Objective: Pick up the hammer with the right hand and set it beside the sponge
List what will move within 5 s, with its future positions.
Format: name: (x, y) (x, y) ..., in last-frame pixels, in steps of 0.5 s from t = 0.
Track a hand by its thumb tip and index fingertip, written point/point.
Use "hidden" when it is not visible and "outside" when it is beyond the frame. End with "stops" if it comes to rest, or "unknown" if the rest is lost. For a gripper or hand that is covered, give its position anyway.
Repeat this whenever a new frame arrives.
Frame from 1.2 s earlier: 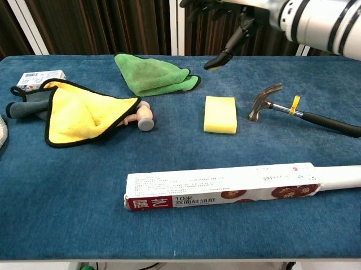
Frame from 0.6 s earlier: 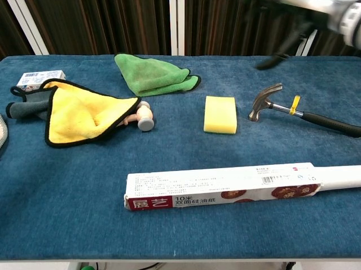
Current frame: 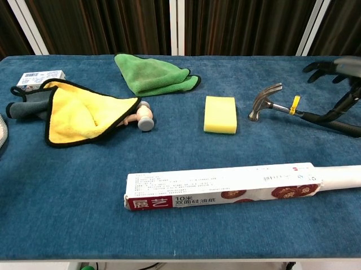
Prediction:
claw hammer with black handle: (301, 114) (301, 114) (301, 114) (301, 114) (301, 114) (301, 113) (299, 102) (296, 88) (289, 77) (268, 75) (261, 66)
right robot hand: (311, 120)/(303, 71) (291, 125)/(284, 98) (284, 121)/(278, 109) (283, 118)/(277, 113) (283, 117)/(278, 114) (283, 116)/(277, 114) (281, 113)/(273, 110) (278, 99)/(270, 98) (272, 87)/(263, 87) (252, 84)/(242, 85) (245, 74)/(235, 73)

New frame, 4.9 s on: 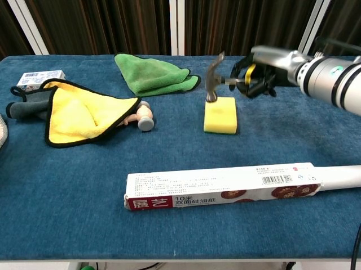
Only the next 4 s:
claw hammer with black handle: (257, 80) (280, 8) (263, 95) (258, 50) (256, 67) (265, 84) (301, 71) (280, 84) (279, 93)
right robot hand: (240, 89)/(232, 89) (263, 15)/(249, 10) (245, 106)/(238, 106) (240, 57)/(229, 55) (239, 75)/(229, 73) (247, 92)/(239, 93) (281, 76)/(272, 74) (262, 91)/(255, 89) (257, 104)/(258, 63)

